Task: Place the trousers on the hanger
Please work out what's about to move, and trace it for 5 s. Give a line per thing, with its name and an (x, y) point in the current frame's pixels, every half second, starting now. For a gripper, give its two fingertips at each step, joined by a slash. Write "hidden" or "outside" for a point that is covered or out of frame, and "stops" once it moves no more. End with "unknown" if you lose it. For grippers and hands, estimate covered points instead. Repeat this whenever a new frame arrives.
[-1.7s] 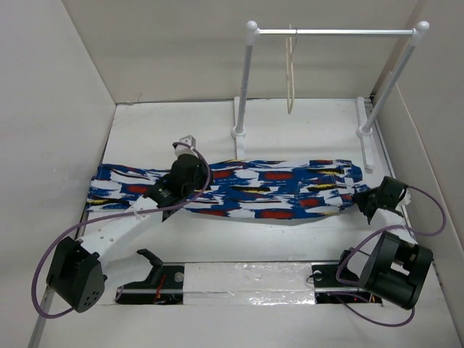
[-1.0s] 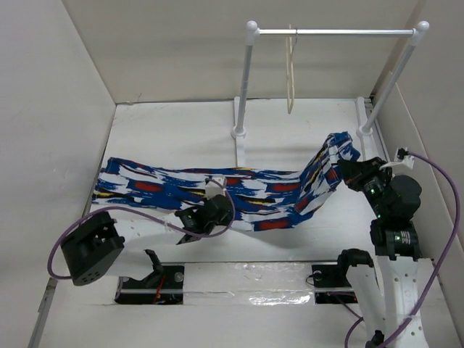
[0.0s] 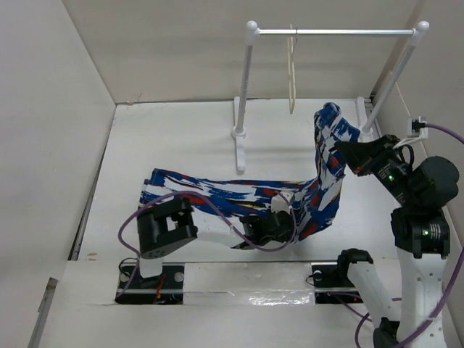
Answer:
blue patterned trousers: (257, 194) (249, 197) (234, 199) (215, 202) stops
robot's left gripper: (286, 226)/(293, 228) (229, 171)/(237, 170) (187, 167)/(195, 165) (150, 158)/(157, 156) (176, 167)/(187, 164) (232, 188)/(243, 188) (267, 187)/(277, 189) (276, 185)/(285, 187) (261, 158)/(273, 160) (236, 167)/(236, 167) (228, 168)/(232, 169)
robot's right gripper: (337, 140)/(337, 140) (286, 145)/(287, 145) (235, 141)/(235, 141) (138, 180)/(157, 173) (203, 188)/(206, 187) (268, 222)/(280, 223) (276, 228)/(277, 228) (279, 230)/(281, 231) (275, 209)/(287, 211) (301, 122)/(319, 125) (280, 86)/(301, 88)

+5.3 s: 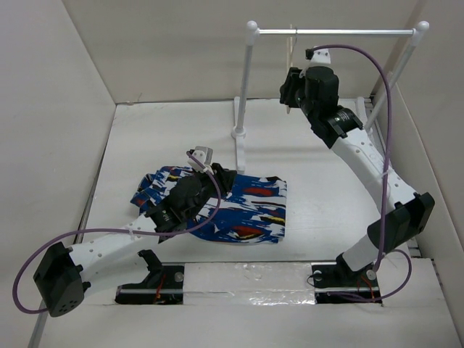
cream clothes hanger: (290, 70) (284, 66) (303, 80) (303, 137) (294, 175) (293, 178) (297, 178) (308, 178) (293, 194) (287, 200) (284, 201)
robot's left gripper: (229, 169)/(233, 170) (227, 169)/(234, 170) (227, 169)/(237, 171) (255, 169)/(266, 171) (285, 169)/(298, 170) (294, 173)/(305, 174) (298, 178)/(308, 179) (302, 187)/(302, 187) (290, 199)/(290, 199) (285, 204)/(285, 204) (283, 205)/(283, 205)
robot's right gripper: (283, 86)/(294, 87) (290, 86)/(291, 86) (307, 97)/(308, 98) (308, 163)/(309, 163) (301, 191)/(302, 192) (300, 194)/(301, 194) (299, 196)/(300, 196) (291, 196)/(309, 199) (301, 198)/(301, 198) (289, 207)/(292, 207) (288, 201)/(294, 202)

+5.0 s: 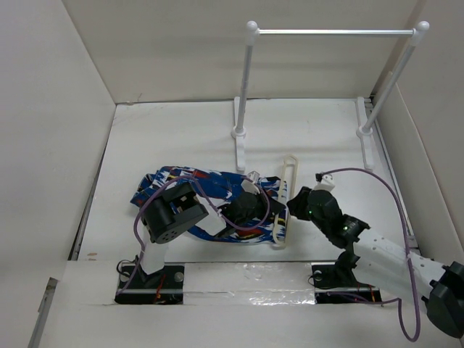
blue patterned trousers: (215, 204) (215, 204) (217, 204) (225, 201) (239, 198) (251, 196) (255, 194) (261, 191) (264, 190) (256, 198) (249, 202)
cream clothes hanger: (284, 201) (283, 202) (281, 202) (275, 198) (271, 200) (262, 198) (260, 199) (263, 197) (259, 194) (251, 198) (249, 196)
robot's left gripper: (283, 205)/(283, 205) (281, 207)/(281, 207) (281, 208)/(281, 208) (273, 203)/(273, 203) (270, 205)/(271, 205) (258, 201)/(258, 201) (255, 201)/(255, 201) (263, 200)/(263, 200) (256, 195)/(257, 195) (248, 199)/(248, 199) (248, 194)/(248, 194)
robot's right gripper: (288, 201)/(294, 202) (283, 198)/(289, 199) (280, 198)/(284, 198) (298, 185)/(298, 185) (310, 183)/(310, 183) (328, 184)/(328, 184) (332, 183)/(332, 183) (334, 174)/(334, 174) (341, 173)/(341, 173) (335, 183)/(342, 190) (304, 177)/(304, 177)

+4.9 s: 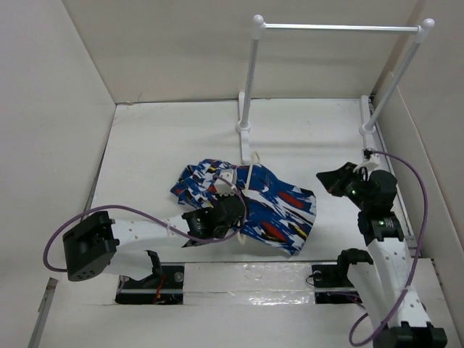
blue patterned trousers: (248, 202) (254, 200) (255, 199) (253, 194) (276, 161) (305, 122) (304, 102) (313, 95) (324, 90) (319, 91) (315, 95)
cream clothes hanger: (248, 197) (254, 191) (258, 190) (258, 186) (280, 146) (305, 99) (309, 82) (316, 72) (321, 64) (321, 68) (319, 72)
robot's left gripper: (247, 197)/(247, 197) (255, 193)/(255, 193) (256, 193)/(256, 193) (253, 191)/(258, 192) (226, 167)/(239, 171) (219, 176)/(234, 179) (221, 176)/(235, 179) (225, 177)/(239, 181) stops
robot's right gripper: (317, 173)/(317, 173) (256, 189)/(263, 190) (248, 181)/(253, 183) (246, 178)/(248, 180) (276, 138)/(277, 140) (301, 85)/(302, 88) (311, 57)/(311, 61) (321, 39)/(321, 43) (320, 45)/(320, 49) (319, 48)/(319, 62) (332, 72)/(335, 86)

